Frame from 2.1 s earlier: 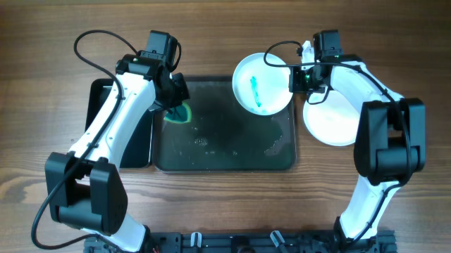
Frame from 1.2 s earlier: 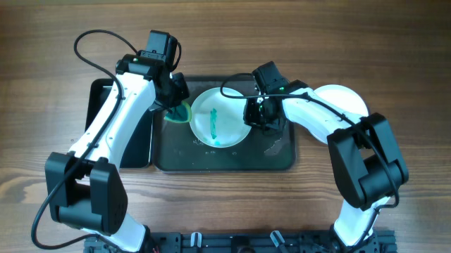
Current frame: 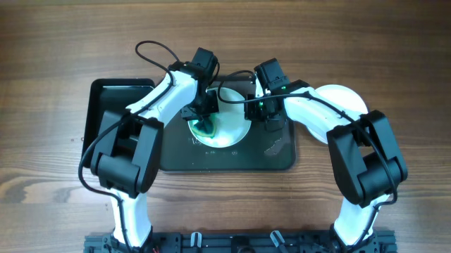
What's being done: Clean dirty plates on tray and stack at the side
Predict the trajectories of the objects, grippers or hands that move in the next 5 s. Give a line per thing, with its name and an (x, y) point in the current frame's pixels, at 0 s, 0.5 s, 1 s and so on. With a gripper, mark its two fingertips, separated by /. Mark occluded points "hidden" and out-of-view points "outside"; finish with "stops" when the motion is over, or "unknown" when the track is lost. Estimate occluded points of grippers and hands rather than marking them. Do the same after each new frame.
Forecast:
white plate: (219, 117) (221, 117) (219, 113) (218, 112) (215, 117) (213, 122) (214, 126) (213, 122) (217, 121) (238, 114) (252, 102)
green and yellow sponge: (204, 126) (228, 126) (209, 123) (221, 120) (224, 116) (211, 122) (206, 131) (214, 118) (183, 113) (180, 107) (180, 105)
robot's left gripper: (206, 117)/(206, 117) (236, 119)/(236, 119) (198, 108)/(198, 108) (231, 126)/(231, 126) (224, 100)/(224, 100) (187, 123)/(187, 123) (220, 123)/(220, 123) (203, 108)/(203, 108) (177, 100)/(177, 100) (178, 93)/(178, 93) (178, 93)/(178, 93)
robot's right gripper: (248, 114)/(248, 114) (249, 113)/(250, 113) (248, 112)/(248, 112) (247, 115)/(247, 115) (247, 115)/(247, 115) (240, 120)/(240, 120) (243, 120)/(243, 120) (243, 119)/(243, 119) (242, 120)/(242, 120) (276, 107)/(276, 107) (282, 98)/(282, 98)

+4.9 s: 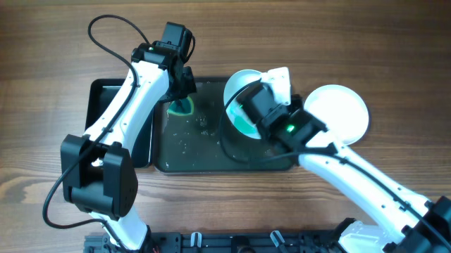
white plate: (251, 104) (258, 92) (266, 86) (298, 98) (330, 110) (336, 113) stops
green and yellow sponge: (180, 105) (180, 105) (180, 105) (180, 105) (180, 105) (163, 112) (142, 121) (128, 123) (127, 118) stops
robot's left gripper: (178, 93)/(178, 93) (178, 93)/(178, 93) (178, 93)/(178, 93) (178, 93)/(178, 93) (178, 93)/(178, 93) (147, 100)/(147, 100) (117, 109)/(120, 109) (101, 101)/(137, 99) (96, 78)/(136, 77) stops
robot's right gripper: (284, 99)/(284, 99) (282, 94)/(282, 94) (286, 88)/(286, 88) (306, 98)/(307, 98) (369, 122)/(369, 122) (332, 101)/(357, 115) (291, 100)/(323, 107) (294, 98)/(327, 102) (333, 98)/(380, 88) (337, 82)/(385, 76) (317, 126)/(356, 119)

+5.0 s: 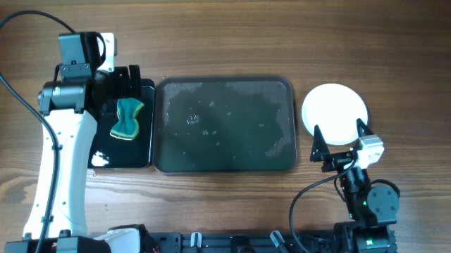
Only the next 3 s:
robot's left gripper: (96, 78)/(136, 78) (96, 78)/(136, 78) (96, 79)/(136, 78) (106, 97)/(149, 100) (116, 131)/(153, 129) (115, 136)/(152, 133) (115, 136)/(152, 133)

